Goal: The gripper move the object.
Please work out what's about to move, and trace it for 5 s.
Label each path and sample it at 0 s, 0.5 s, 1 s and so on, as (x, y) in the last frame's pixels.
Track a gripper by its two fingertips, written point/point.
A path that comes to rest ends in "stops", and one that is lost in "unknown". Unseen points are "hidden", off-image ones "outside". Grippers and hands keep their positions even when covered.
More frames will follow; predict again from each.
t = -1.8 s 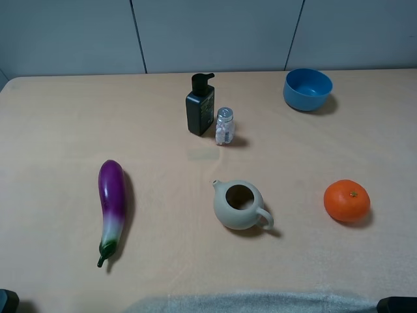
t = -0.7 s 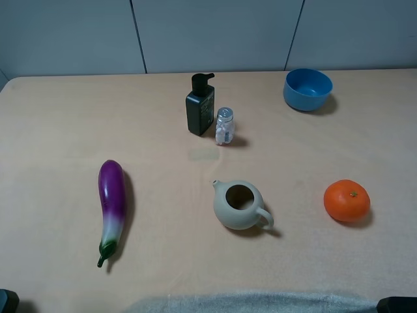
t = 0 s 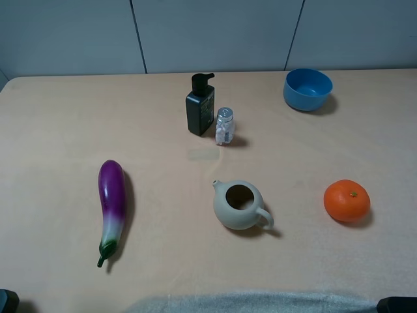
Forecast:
black robot gripper: outside (394, 150)/(392, 136) (346, 177)/(342, 165) (299, 197)/(294, 187) (267, 194)/(287, 179) (241, 189)/(287, 171) (233, 195)/(280, 179) (236, 204)/(280, 191) (235, 206)/(277, 193) (241, 204)/(265, 197) (246, 202)/(257, 198)

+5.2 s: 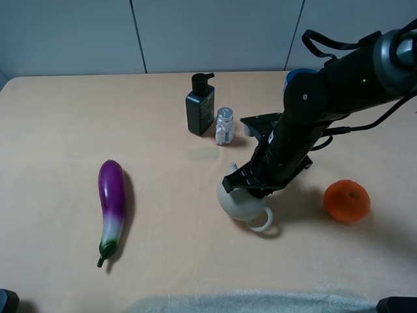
pale grey-green ceramic teapot: (244, 198) (244, 189) (244, 180) (245, 159) (261, 149) (285, 138) (310, 129) (334, 122) (353, 115) (362, 102) (360, 106)
black robot gripper: (246, 202)/(257, 198) (248, 192)/(259, 189) (249, 183)/(262, 181) (252, 159)/(267, 158) (268, 147)/(283, 149) (292, 138)/(306, 141) (317, 129)/(330, 134) (341, 123)/(354, 131) (360, 116)/(373, 124) (368, 103)/(380, 111) (366, 105)/(378, 112)

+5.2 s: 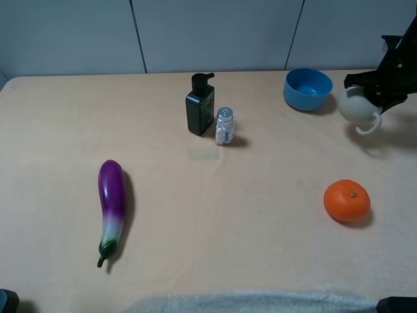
pale grey-green ceramic teapot: (359, 108) (357, 113) (352, 117) (347, 119) stops
black robot gripper: (365, 106)/(377, 113) (362, 112)/(374, 118) (357, 115)/(372, 122) (350, 117)/(382, 123) (348, 116)/(390, 120) (345, 114)/(392, 116) (348, 100)/(399, 104) (356, 81)/(412, 87) (354, 53)/(416, 53) (370, 31)/(416, 31) outside

